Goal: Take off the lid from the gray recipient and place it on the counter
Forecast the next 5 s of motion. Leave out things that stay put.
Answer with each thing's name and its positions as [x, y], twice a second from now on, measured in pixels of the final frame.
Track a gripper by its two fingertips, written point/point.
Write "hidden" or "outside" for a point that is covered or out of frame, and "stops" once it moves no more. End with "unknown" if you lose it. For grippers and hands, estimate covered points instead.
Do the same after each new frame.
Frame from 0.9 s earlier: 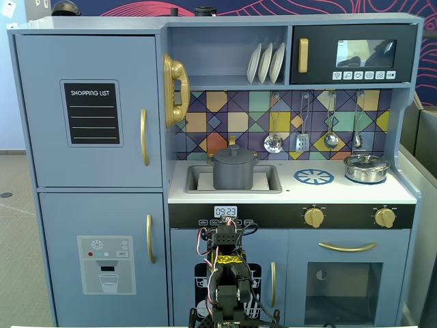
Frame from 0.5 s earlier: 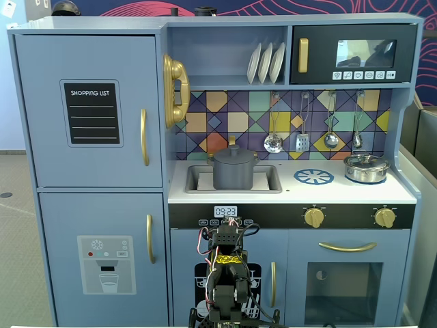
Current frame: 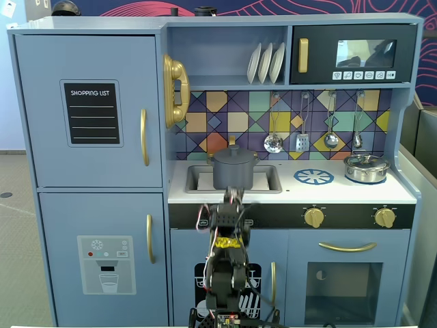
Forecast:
gray round pot lid: [234, 155] [234, 155] [234, 155] [234, 155] [234, 155] [234, 155] [230, 146] [270, 143] [301, 173] [305, 185] [305, 187]
black robot gripper: [229, 210]/[234, 210] [224, 163]/[232, 163] [224, 156]/[236, 156] [225, 151]/[240, 151] [226, 151]/[241, 151] [229, 151]/[239, 151] [226, 142]/[234, 142] [266, 138]/[274, 140] [296, 167]/[304, 169] [301, 178]/[309, 180] [299, 180]/[312, 183]

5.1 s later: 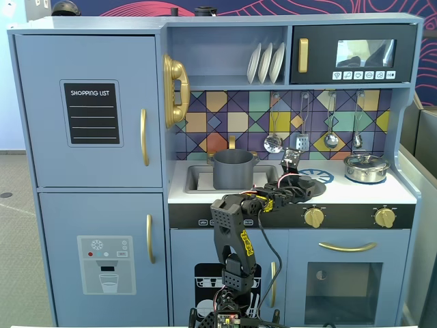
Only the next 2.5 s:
black robot gripper: [298, 180]/[312, 184] [261, 162]/[272, 165] [245, 187]/[253, 188] [233, 222]/[239, 222] [228, 236]/[232, 236] [228, 236]/[232, 236]

